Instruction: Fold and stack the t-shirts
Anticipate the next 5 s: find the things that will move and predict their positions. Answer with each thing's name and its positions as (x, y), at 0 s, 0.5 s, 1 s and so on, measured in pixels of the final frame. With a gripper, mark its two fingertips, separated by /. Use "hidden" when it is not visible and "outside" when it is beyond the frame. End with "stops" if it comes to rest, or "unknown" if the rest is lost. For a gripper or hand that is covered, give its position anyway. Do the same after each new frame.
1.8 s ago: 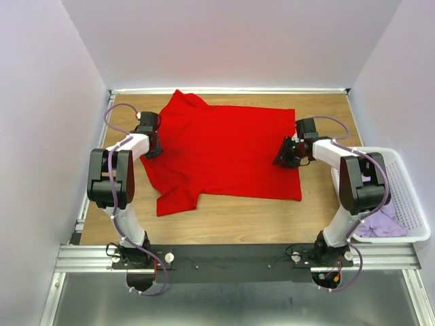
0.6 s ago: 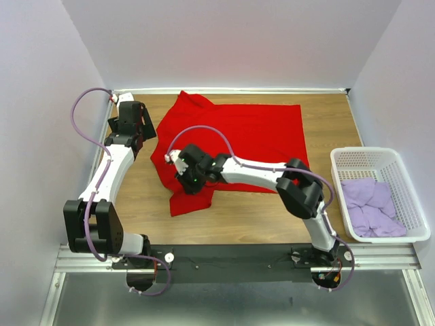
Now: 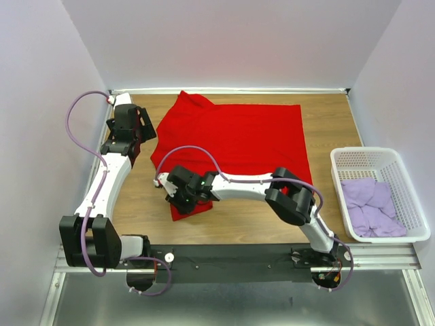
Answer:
red t-shirt: (226, 151) (226, 155) (226, 155) (226, 155) (226, 159) (225, 167) (224, 167) (221, 176) stops
robot's left gripper: (128, 135)/(148, 129) (130, 135)/(150, 129) (151, 145)/(168, 141) (162, 168)/(178, 166) (163, 176)/(178, 173) (153, 170)/(171, 167) (161, 161)/(176, 159) (155, 174)/(171, 171) (161, 114)/(177, 111) (178, 114)/(192, 111) (181, 121)/(191, 119)
robot's right gripper: (180, 214)/(181, 211) (190, 224)/(191, 222) (206, 188)/(213, 180) (261, 177)/(274, 175) (264, 191)/(277, 190) (270, 179)/(284, 178) (279, 167)/(291, 169) (283, 184)/(295, 187) (278, 165)/(293, 167) (273, 168)/(289, 170) (273, 173)/(289, 175)

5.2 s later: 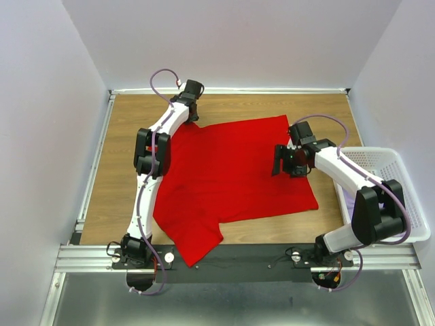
robot's left gripper: (183, 121)/(189, 121) (183, 127)/(183, 127) (181, 143)/(181, 143) (174, 154)/(182, 147) (161, 120)/(170, 113) (169, 134)/(177, 130) (172, 134)/(172, 134) (162, 146)/(162, 146) (163, 166)/(175, 158) (181, 158)/(195, 156) (201, 158)/(212, 159)
robot's right gripper: (273, 174)/(289, 176) (273, 177)/(289, 179) (273, 177)/(289, 179) (273, 178)/(289, 179) (267, 170)/(282, 171) (265, 170)/(280, 171) (265, 171)/(281, 172) (264, 172)/(280, 172) (261, 172)/(276, 172) stops

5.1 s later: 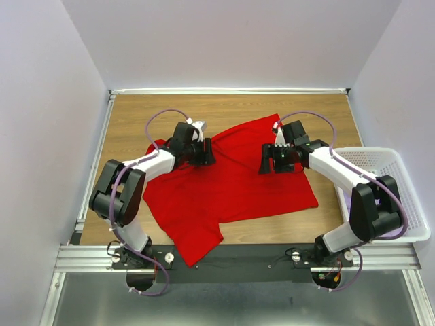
robot's left gripper: (204, 160)/(215, 161) (168, 163)/(178, 158) (153, 173)/(160, 168) (154, 174)/(160, 170) (156, 175)/(162, 171) (158, 174)/(162, 172) (161, 174)/(161, 174) (160, 143)/(160, 143) (162, 118)/(162, 118) (165, 108)/(165, 108) (165, 101)/(166, 101)
robot's right gripper: (259, 172)/(274, 172) (243, 171)/(257, 169) (208, 162)/(218, 165) (197, 161)/(204, 166) (195, 163)/(198, 165) (196, 164)/(196, 164) (196, 164)/(196, 164) (191, 147)/(191, 147) (198, 127)/(198, 127) (197, 115)/(198, 116) (216, 118)/(225, 122)

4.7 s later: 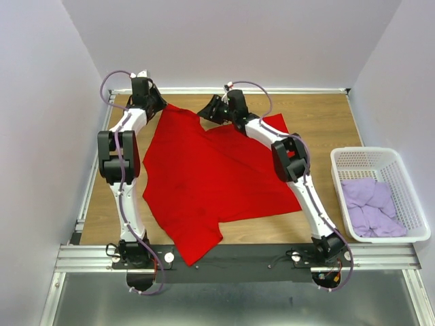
robot's left gripper: (165, 103)/(165, 103) (160, 100)/(168, 97) (153, 112)/(160, 109) (159, 137)/(164, 135) (154, 132)/(161, 129) (146, 126)/(155, 124) (150, 133)/(159, 131) (157, 133)/(159, 133) stops
robot's right gripper: (198, 115)/(204, 118) (235, 111)/(245, 114) (264, 121)/(272, 123) (278, 126)/(286, 130) (282, 126)/(290, 130) (284, 117)/(293, 120) (283, 118)/(293, 120) (282, 119)/(293, 121) (282, 116)/(291, 117) (284, 116)/(288, 117) (286, 116)/(286, 116)

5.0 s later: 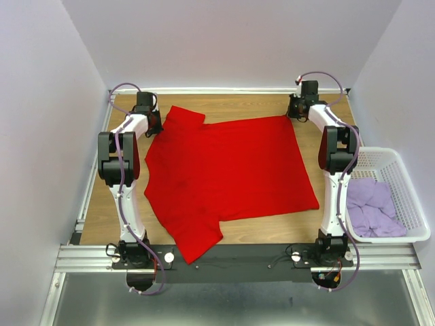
robot's left gripper: (158, 132)/(158, 132) (160, 126)/(160, 126) (160, 126)/(160, 126) (161, 126)/(161, 126) (158, 126)/(158, 126) (157, 132)/(157, 132) (156, 133)/(156, 133) (157, 144)/(157, 144) (158, 150)/(158, 150) (153, 152)/(156, 151) (161, 133)/(167, 133)
robot's right gripper: (286, 116)/(286, 116) (287, 116)/(287, 116) (291, 112)/(291, 112) (293, 112)/(293, 112) (296, 114)/(296, 114) (301, 118)/(301, 118) (303, 124)/(303, 124) (305, 135)/(305, 135) (304, 142)/(304, 142) (300, 141)/(307, 145) (279, 128)/(292, 133)

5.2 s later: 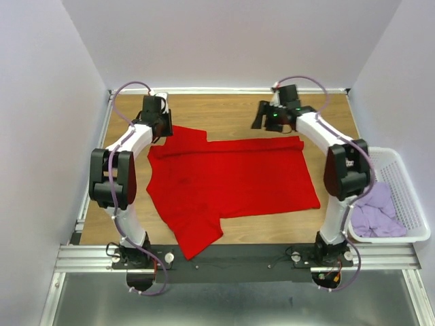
robot's left gripper: (165, 131)/(171, 131) (168, 124)/(173, 124) (169, 127)/(174, 127) (171, 128)/(171, 128) (172, 132)/(172, 132) (170, 142)/(170, 142) (170, 154)/(170, 154) (174, 168)/(174, 168) (176, 179)/(176, 179) (181, 192)/(182, 192) (172, 176)/(177, 175)
robot's right gripper: (252, 127)/(265, 129) (213, 134)/(222, 135) (202, 132)/(210, 132) (198, 136)/(199, 136) (199, 139)/(199, 139) (197, 148)/(197, 148) (199, 159)/(199, 159) (201, 165)/(201, 165) (204, 172)/(206, 171) (206, 174)/(211, 172) (206, 173)/(212, 170)

